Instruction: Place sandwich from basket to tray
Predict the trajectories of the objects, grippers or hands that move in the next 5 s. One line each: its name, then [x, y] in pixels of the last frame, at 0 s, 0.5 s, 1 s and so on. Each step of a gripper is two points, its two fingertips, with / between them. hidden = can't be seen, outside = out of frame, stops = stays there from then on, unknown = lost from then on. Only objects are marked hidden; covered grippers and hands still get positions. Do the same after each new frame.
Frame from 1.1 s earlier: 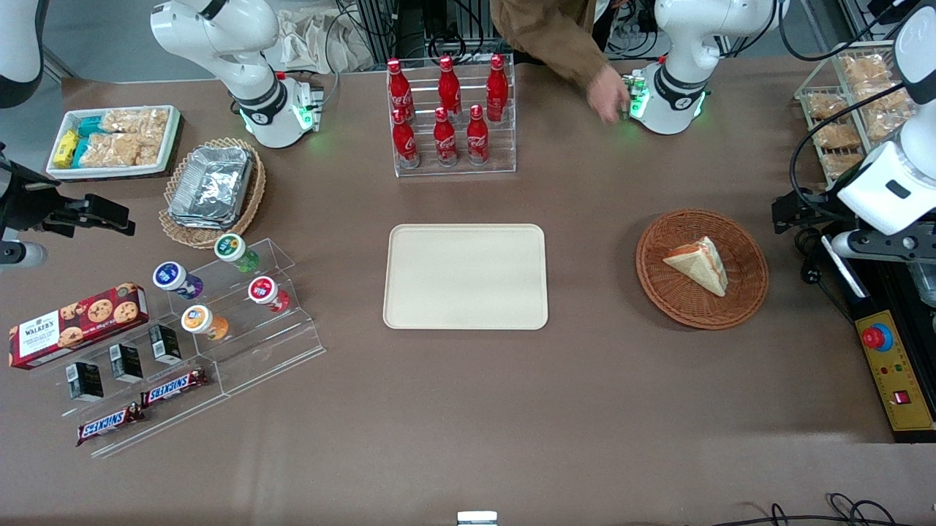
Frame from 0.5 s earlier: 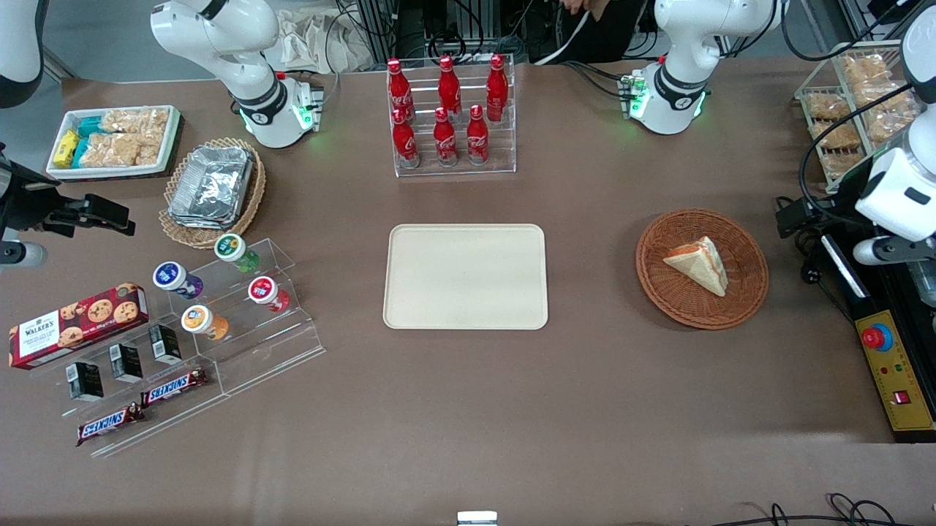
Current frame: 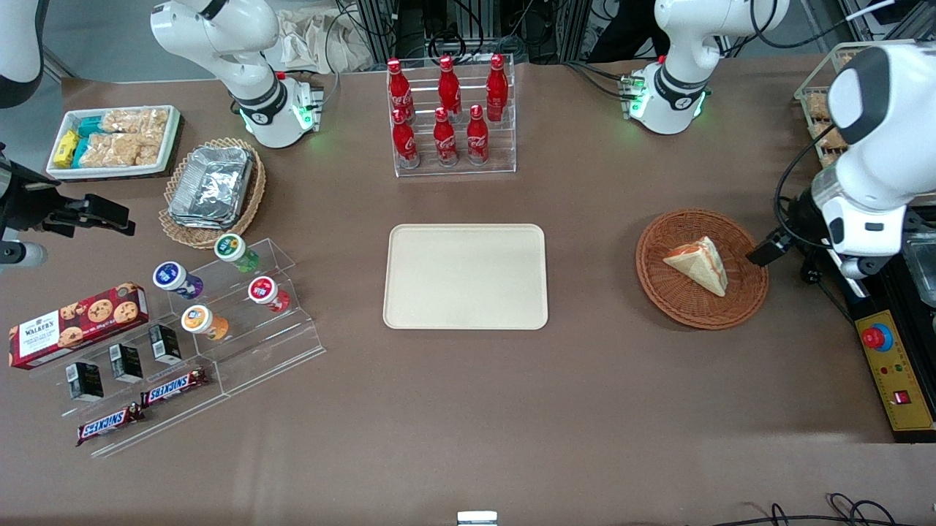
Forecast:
triangular wrapped sandwich: [701, 264] [701, 264] [701, 264] [701, 264] [711, 260] [729, 252] [746, 245] [689, 239] [591, 263] [547, 285] [532, 286]
right gripper: [756, 264]/[749, 256] [736, 266]/[727, 257] [721, 269]/[712, 260] [706, 272]/[697, 262] [709, 265]/[701, 255] [724, 252]/[716, 241] [738, 239]/[731, 228] [687, 227]/[672, 217] [600, 256]/[577, 250] [557, 285]/[535, 283] [543, 289]/[521, 287]

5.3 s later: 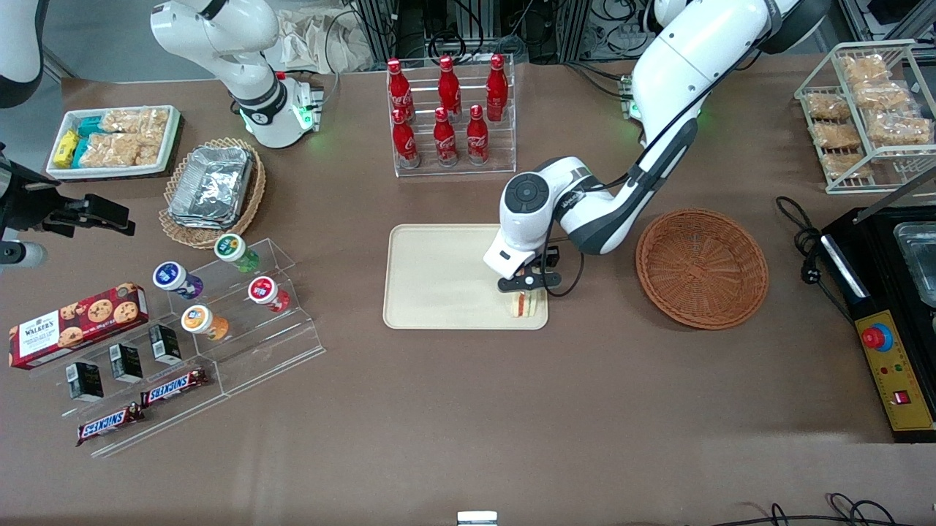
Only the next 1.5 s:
right gripper: [534, 291]/[512, 289] [616, 267]/[600, 259] [698, 244]/[689, 229] [749, 229]/[743, 210]

